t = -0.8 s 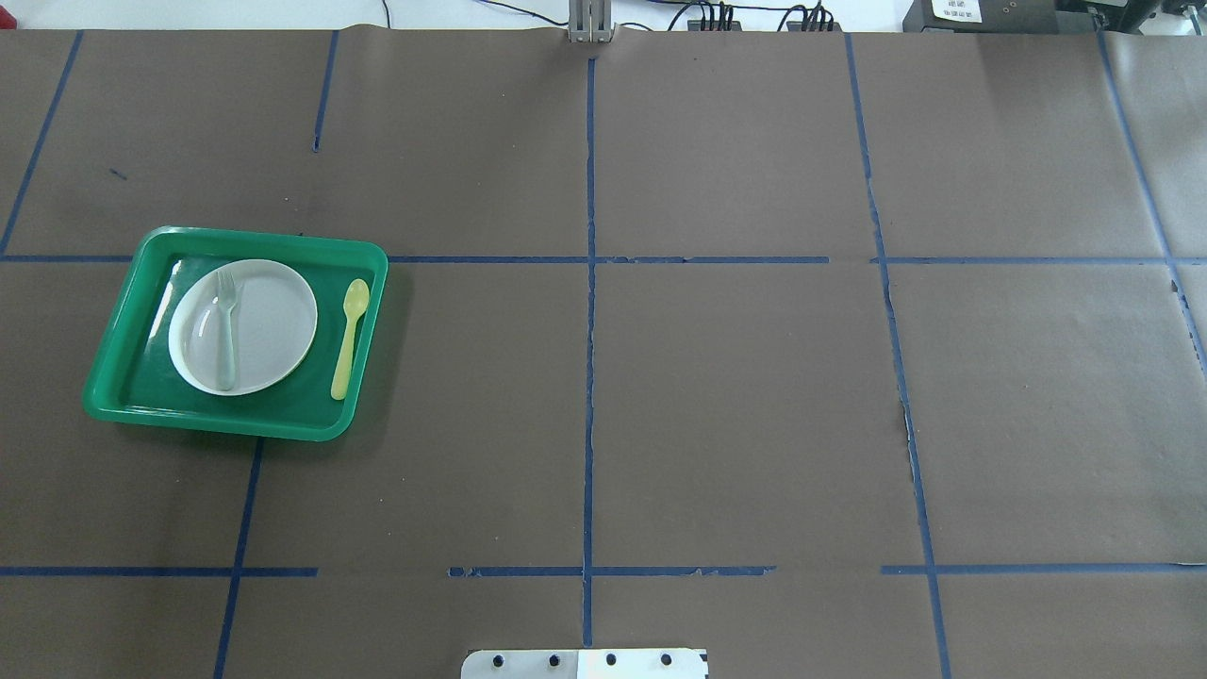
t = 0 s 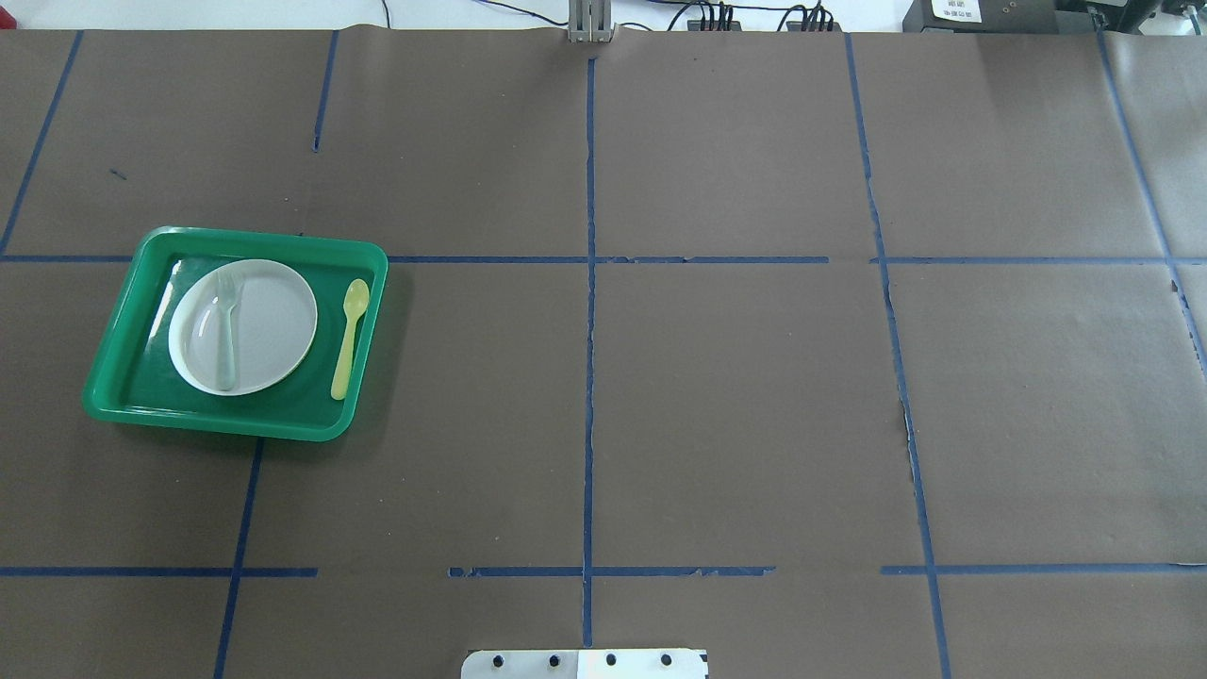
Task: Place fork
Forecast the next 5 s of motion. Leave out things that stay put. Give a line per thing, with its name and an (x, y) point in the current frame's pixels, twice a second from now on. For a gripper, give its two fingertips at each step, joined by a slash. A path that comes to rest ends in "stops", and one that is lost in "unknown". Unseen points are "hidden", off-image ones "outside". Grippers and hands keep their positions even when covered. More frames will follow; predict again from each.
pale green plastic fork: (228, 328) (228, 328) (228, 328) (228, 328) (228, 328) (227, 328) (225, 328) (225, 327) (225, 324) (195, 322) (166, 320)
robot's left gripper: outside (4, 271)/(83, 262) (134, 283)/(208, 278) (171, 308)/(243, 303) (184, 339)/(249, 335) (193, 345)/(248, 341) (203, 345)/(245, 342) (216, 345)/(236, 344) (223, 340)/(236, 339) (201, 344)/(215, 344) (148, 335)/(162, 337)

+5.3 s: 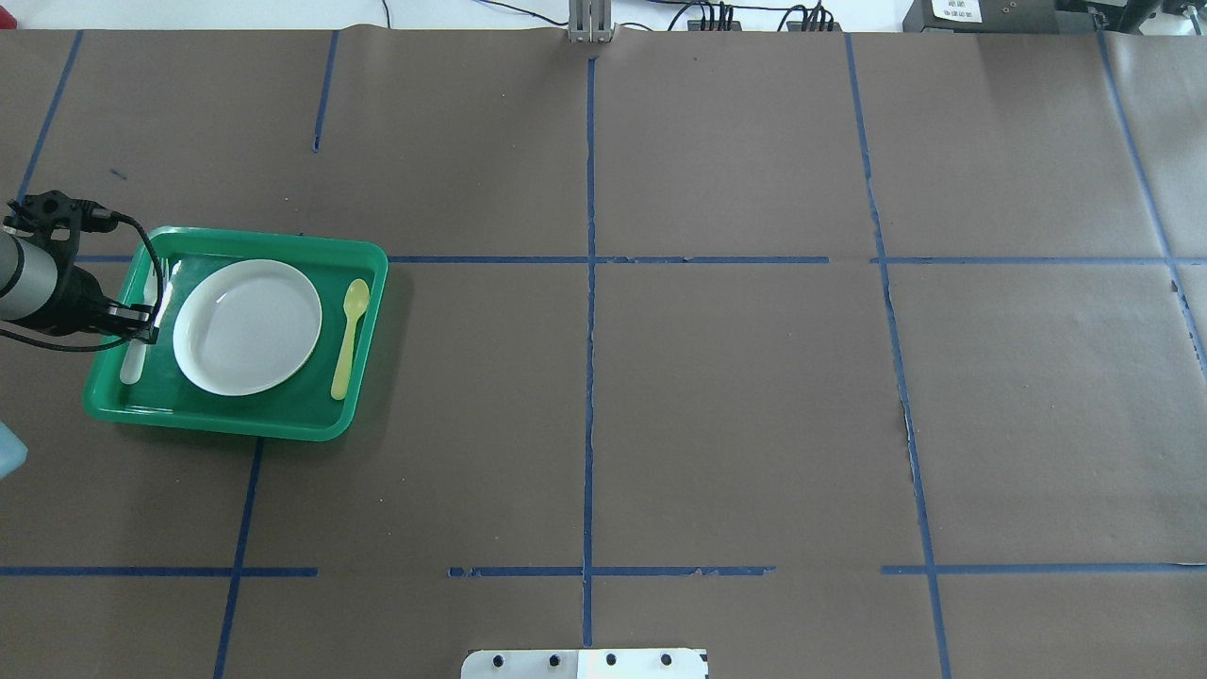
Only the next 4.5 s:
robot's left gripper: (137, 334)/(151, 335) (128, 332)/(144, 335) (73, 297)/(141, 306) outside/(13, 247) outside outside outside outside outside outside

